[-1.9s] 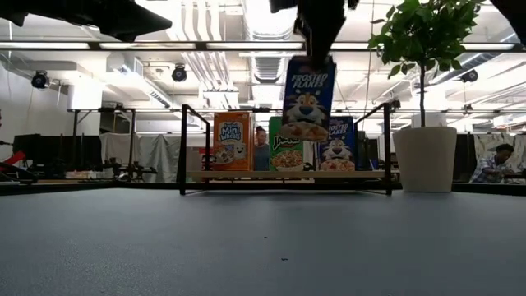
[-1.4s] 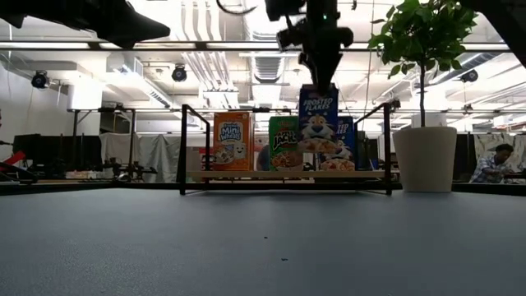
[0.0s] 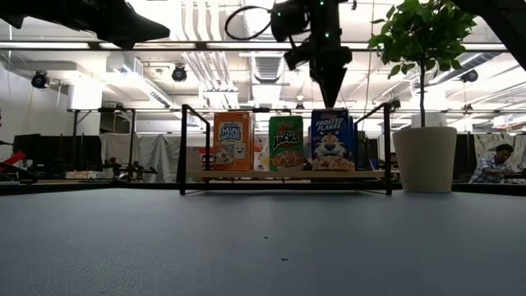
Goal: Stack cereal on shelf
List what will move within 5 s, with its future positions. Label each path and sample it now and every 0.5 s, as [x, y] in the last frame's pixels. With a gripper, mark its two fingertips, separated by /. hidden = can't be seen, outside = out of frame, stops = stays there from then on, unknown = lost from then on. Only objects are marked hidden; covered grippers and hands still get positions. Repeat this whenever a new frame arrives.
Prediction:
robot's right gripper: [331, 109]/[329, 110] [321, 103]/[321, 103] [321, 113]/[321, 113] [330, 114]/[330, 114] [332, 114]/[332, 114] [320, 96]/[320, 96] [334, 109]/[333, 109] [355, 126]/[355, 126] stops

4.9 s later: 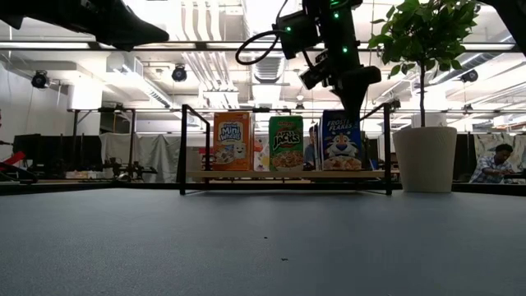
green Apple Jacks box: hidden hidden hidden hidden hidden hidden hidden hidden hidden [493, 121] [360, 95]
robot's right gripper: [354, 123]/[354, 123] [355, 123]/[355, 123] [354, 105]/[353, 105] [357, 21]/[357, 21] outside outside outside outside outside [519, 75]/outside [343, 69]/[356, 79]

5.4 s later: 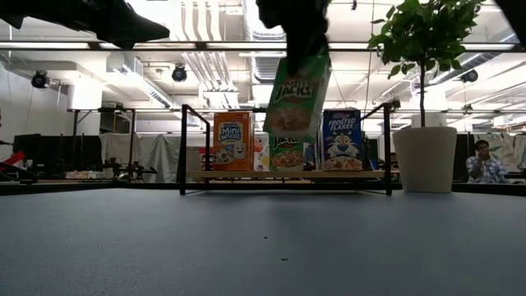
green Apple Jacks box: [298, 98] [295, 117] [292, 136] [287, 138] [284, 139] [283, 141] [283, 141] [283, 141] [289, 141] stops
robot's right gripper: [292, 76]/[297, 81] [285, 111]/[283, 112] [286, 118]/[284, 118] [280, 121]/[278, 121] [280, 122]/[278, 121] [283, 116]/[281, 115] [277, 108]/[276, 108] [270, 113]/[270, 113] [278, 116]/[278, 116] [276, 104]/[276, 104] [258, 70]/[258, 70]

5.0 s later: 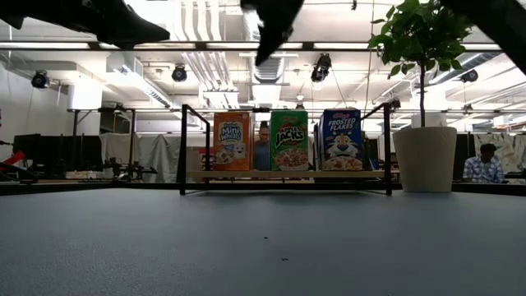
robot's left gripper: [168, 36]/[168, 36] [168, 36]/[168, 36] [170, 35]/[170, 35] [180, 26]/[180, 26] [202, 42]/[202, 42] [176, 19]/[176, 19] [194, 11]/[194, 11] [201, 35]/[201, 35] [176, 26]/[176, 26] [154, 40]/[154, 40] [142, 53]/[142, 53]
robot's right gripper: [258, 70]/[258, 70] [246, 28]/[246, 28] [262, 45]/[262, 45] [273, 62]/[273, 62] [286, 83]/[286, 83] [326, 47]/[326, 47] [355, 32]/[355, 32] [369, 24]/[369, 24] [395, 13]/[395, 13] [413, 6]/[413, 6] [414, 14]/[414, 14]

